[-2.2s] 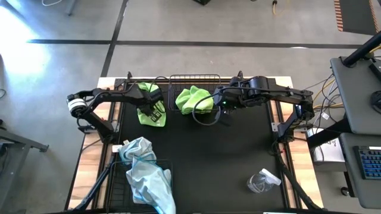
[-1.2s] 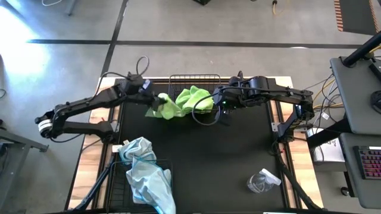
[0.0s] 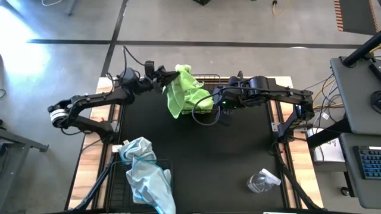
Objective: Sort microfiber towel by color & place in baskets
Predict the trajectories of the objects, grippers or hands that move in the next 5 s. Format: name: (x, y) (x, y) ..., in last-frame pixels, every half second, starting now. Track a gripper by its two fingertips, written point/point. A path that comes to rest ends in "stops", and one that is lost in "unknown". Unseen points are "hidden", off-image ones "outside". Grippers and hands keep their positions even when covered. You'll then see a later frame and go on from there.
green microfiber towel: (179, 90) (194, 84) (193, 86) (189, 88) (189, 90) (189, 92) stops
left gripper: (179, 74)/(179, 72) (191, 72)/(190, 69) (189, 75)/(189, 73) (183, 79)/(184, 77) (172, 89)/(176, 86) (155, 103)/(162, 98) (140, 118)/(149, 112) (131, 134)/(142, 131) (127, 144)/(140, 142) (129, 148)/(141, 145) (133, 149)/(141, 147)

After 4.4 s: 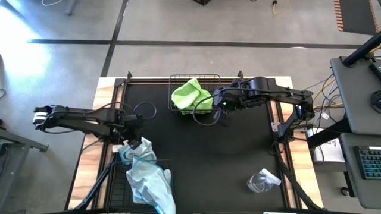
light blue microfiber towel: (137, 152) (137, 153) (137, 153) (141, 152) (151, 147) (154, 137) (149, 144) (139, 163) (137, 173) (138, 173) (140, 175)
left gripper: (128, 148)/(142, 145) (132, 149)/(141, 147) (136, 150)/(140, 148) (140, 148)/(143, 147) (144, 142)/(146, 141) (146, 133)/(148, 132) (140, 140)/(142, 139) (128, 158)/(130, 156) (124, 167)/(127, 165) (123, 166)/(127, 165) (122, 170)/(132, 168)

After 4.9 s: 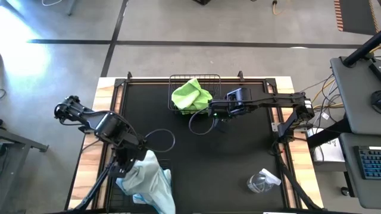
left gripper: (121, 173)/(132, 171) (122, 159)/(132, 154) (123, 145)/(132, 138) (119, 121)/(123, 115) (114, 112)/(115, 107) (106, 114)/(108, 109) (103, 113)/(105, 109) (106, 119)/(108, 116) (108, 124)/(109, 121) (109, 128)/(111, 125) (114, 135)/(116, 132)
right gripper: (223, 112)/(224, 122) (225, 110)/(226, 119) (227, 107)/(228, 117) (231, 102)/(232, 111) (240, 99)/(241, 108) (242, 100)/(243, 107) (244, 100)/(245, 107) (240, 100)/(240, 105) (236, 105)/(236, 108) (242, 106)/(242, 109) (249, 107)/(248, 110)

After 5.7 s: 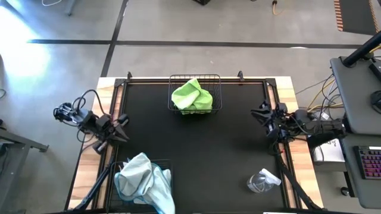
left gripper: (127, 141)/(129, 139) (132, 145)/(135, 142) (136, 148)/(138, 145) (138, 150)/(140, 147) (138, 151)/(141, 148) stops
right gripper: (251, 111)/(250, 114) (248, 113)/(247, 116) (247, 113)/(247, 116) (245, 115)/(245, 118) (242, 118)/(242, 121) stops

